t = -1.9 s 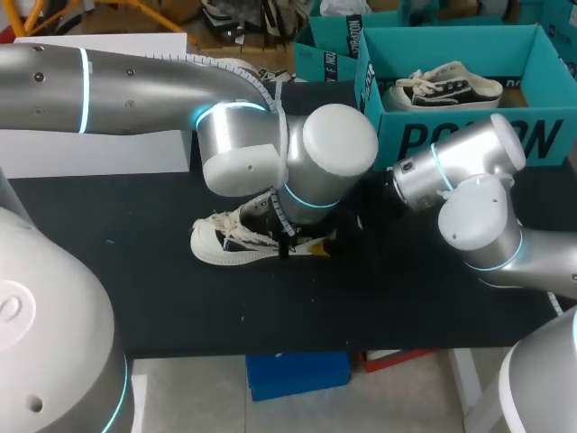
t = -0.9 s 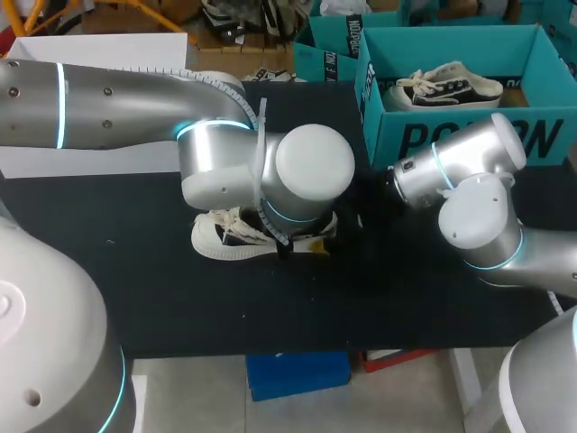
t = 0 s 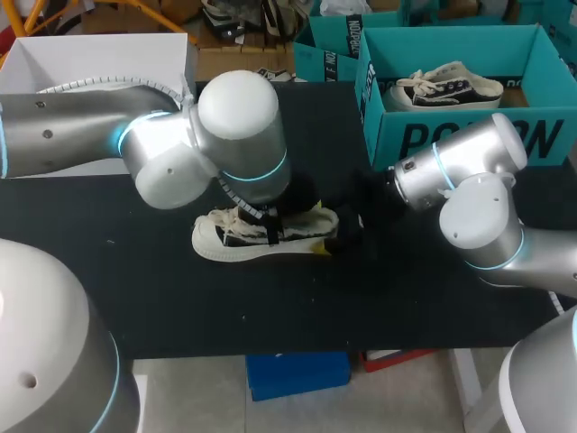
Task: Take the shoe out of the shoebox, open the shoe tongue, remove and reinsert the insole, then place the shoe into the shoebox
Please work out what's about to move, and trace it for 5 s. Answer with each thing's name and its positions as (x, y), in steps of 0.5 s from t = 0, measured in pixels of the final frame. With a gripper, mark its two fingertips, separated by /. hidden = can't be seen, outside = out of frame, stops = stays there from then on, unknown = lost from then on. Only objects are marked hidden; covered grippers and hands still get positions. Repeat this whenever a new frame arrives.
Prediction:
blue and white insole: (269, 233) (271, 228) (275, 228) (276, 228) (277, 228) (278, 227) (283, 224) (295, 205) (300, 180) (299, 165) (297, 159)
robot's left gripper: (278, 231)/(278, 232) (277, 225)/(277, 226) (290, 214)/(292, 231) (313, 213)/(314, 231) (321, 217)/(322, 232) (322, 223)/(322, 224) (319, 221)/(319, 222) (326, 188)/(326, 189) (311, 139)/(311, 140) (303, 133)/(302, 134) (292, 121)/(291, 122)

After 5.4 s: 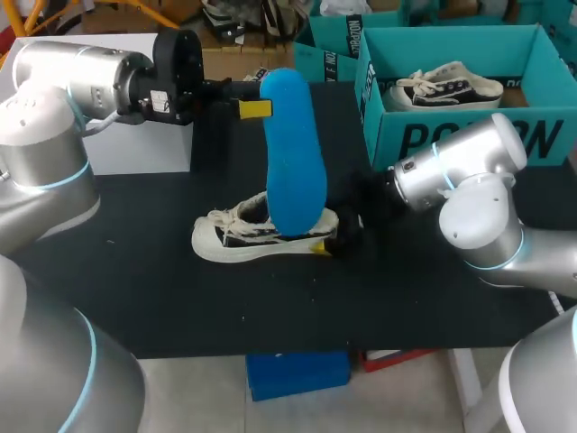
blue and white insole: (295, 153) (288, 140) (285, 131) stops
robot's left gripper: (272, 106)/(271, 106) (262, 88)/(261, 89) (260, 79)/(259, 80) stops
robot's right gripper: (310, 250)/(309, 221) (310, 250)/(309, 221) (310, 250)/(309, 221) (313, 254)/(311, 222) (317, 237)/(315, 207) (310, 235)/(308, 202) (305, 235)/(303, 203) (303, 234)/(302, 201) (316, 236)/(312, 202) (327, 242)/(323, 206) (334, 245)/(329, 210)

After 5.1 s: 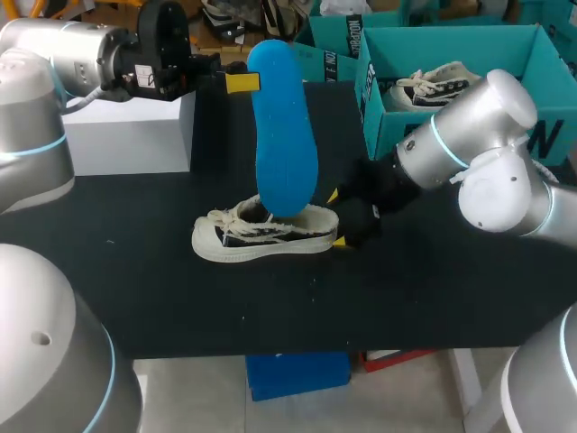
black and white canvas sneaker: (265, 231) (265, 231) (265, 231) (265, 231) (265, 231) (265, 231) (265, 231) (265, 231) (266, 228) (275, 209) (290, 178)
robot's right gripper: (334, 245)/(330, 210) (335, 246)/(330, 210) (332, 238)/(326, 202) (321, 219)/(317, 183) (307, 217)/(301, 183) (290, 217)/(284, 185) (284, 220)/(280, 189) (282, 220)/(280, 204) (281, 212)/(281, 212) (287, 193)/(287, 193) (312, 160)/(312, 159)

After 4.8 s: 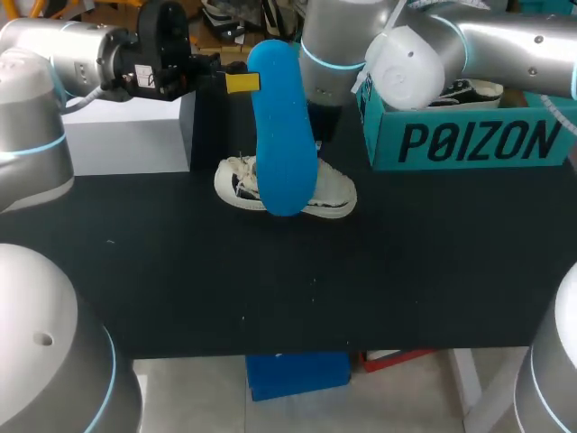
black and white canvas sneaker: (286, 185) (297, 169) (289, 179) (284, 192) (281, 206) (280, 212) stops
robot's right gripper: (302, 170)/(303, 169) (317, 159)/(318, 159) (312, 177)/(313, 177) (297, 207)/(298, 207) (295, 219)/(297, 219) (290, 206)/(323, 206) (307, 190)/(349, 194) (323, 175)/(357, 182) (327, 174)/(355, 185) (330, 159)/(352, 174) (325, 158)/(341, 178)

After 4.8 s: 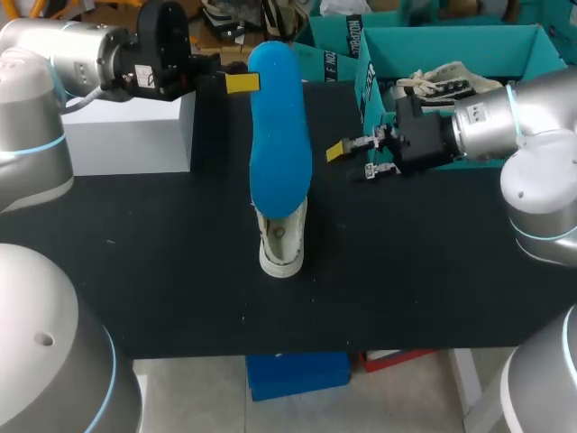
blue and white insole: (279, 132) (279, 132) (280, 133) (279, 133) (280, 150) (285, 153) (287, 154) (279, 185) (265, 211) (264, 205) (272, 195)
robot's left gripper: (260, 79)/(258, 80) (260, 79)/(258, 80) (262, 83)/(261, 83) (271, 106)/(270, 108) (277, 148)/(276, 150) (278, 163)/(277, 164) (278, 163)/(277, 165) (272, 218)/(271, 219) (251, 256)/(250, 257) (261, 242)/(260, 243) (273, 224)/(272, 225)

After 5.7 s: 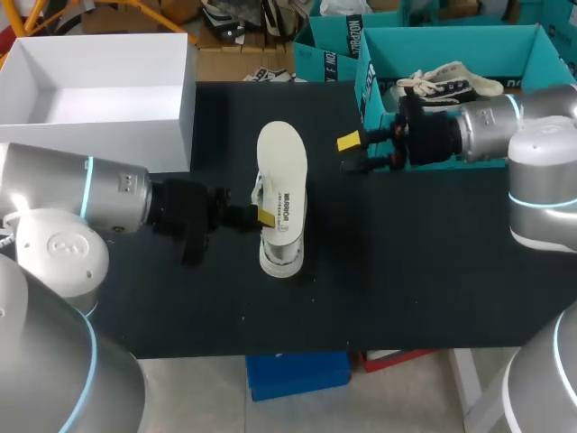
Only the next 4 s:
robot's left gripper: (273, 223)/(273, 224) (273, 223)/(273, 224) (273, 223)/(272, 224) (272, 223)/(272, 224) (273, 223)/(272, 224) (273, 223)/(272, 224) (273, 223)/(272, 224) (273, 223)/(272, 224) (265, 197)/(247, 216)
robot's right gripper: (336, 146)/(338, 166) (322, 144)/(326, 170) (321, 146)/(327, 173) (317, 144)/(324, 173) (304, 156)/(310, 185) (290, 160)/(295, 188) (287, 168)/(290, 181) (288, 174)/(288, 175) (288, 174)/(288, 175)

